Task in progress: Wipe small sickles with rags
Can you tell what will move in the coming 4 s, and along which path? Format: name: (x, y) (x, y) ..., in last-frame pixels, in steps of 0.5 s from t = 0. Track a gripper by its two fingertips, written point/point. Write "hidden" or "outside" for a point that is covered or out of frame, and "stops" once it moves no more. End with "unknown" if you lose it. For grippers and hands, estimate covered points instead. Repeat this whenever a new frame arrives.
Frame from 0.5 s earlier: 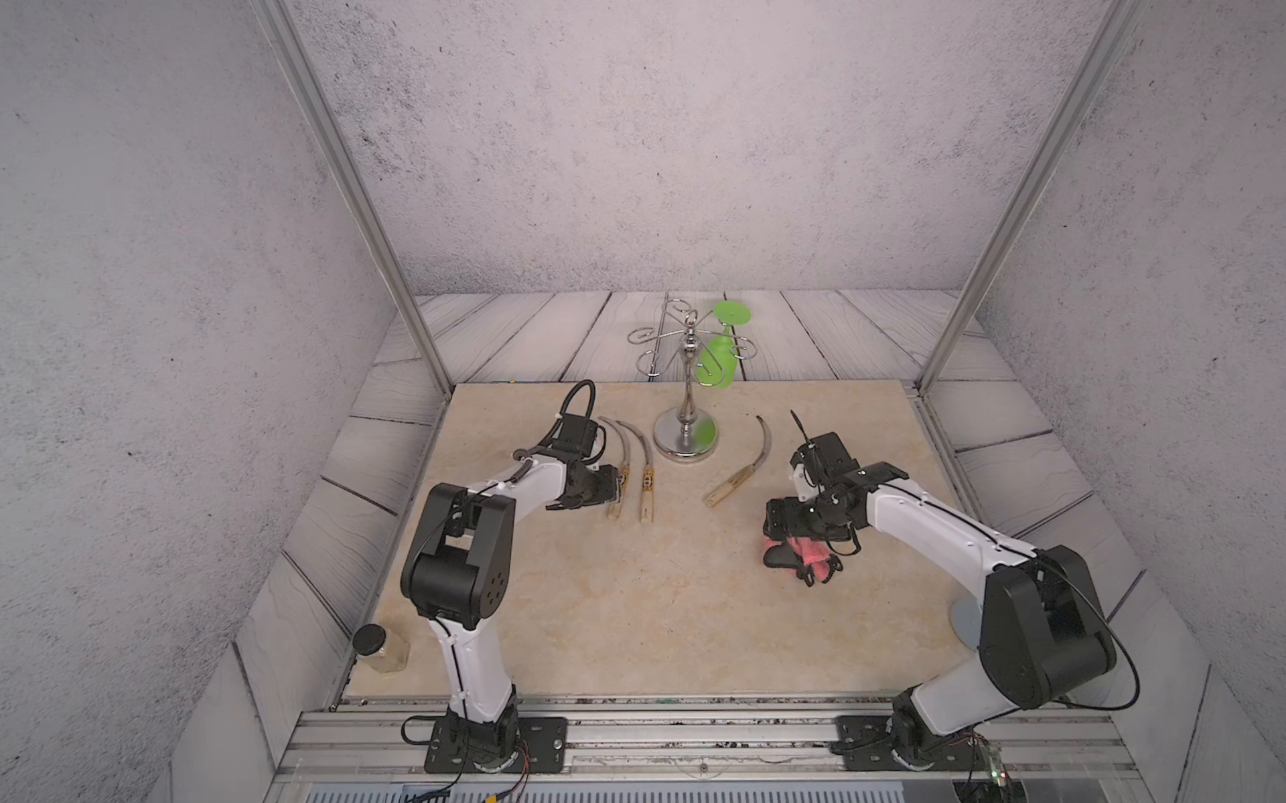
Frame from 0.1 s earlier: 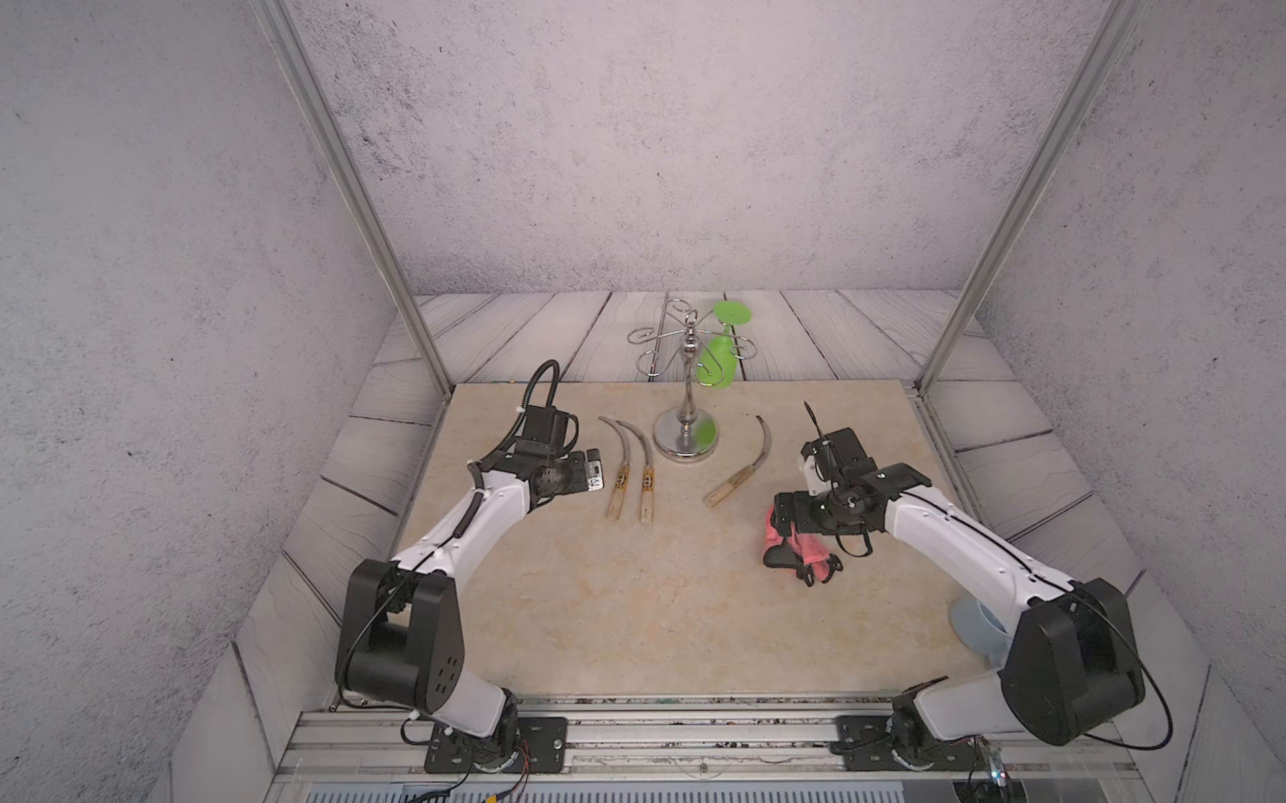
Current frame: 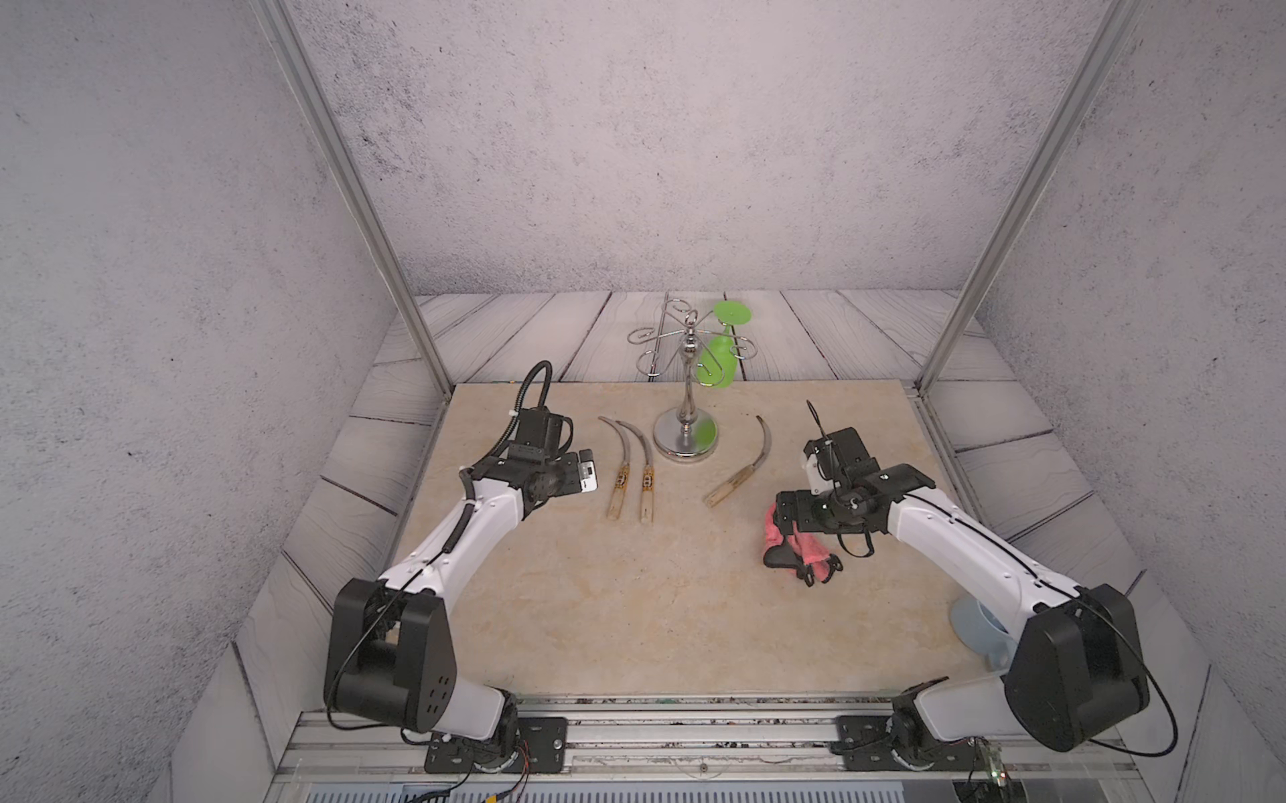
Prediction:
robot's left gripper: (538, 480)/(588, 471) (482, 489)/(537, 481) (469, 492)/(521, 483) (478, 498)/(529, 491) stops
robot's right gripper: (776, 519)/(825, 518) (789, 493)/(841, 492) (814, 476)/(870, 476) (850, 480)/(908, 485) (862, 484)/(918, 494) (860, 483)/(913, 494) (849, 480)/(901, 487) (841, 488)/(891, 492) (841, 488)/(891, 492)

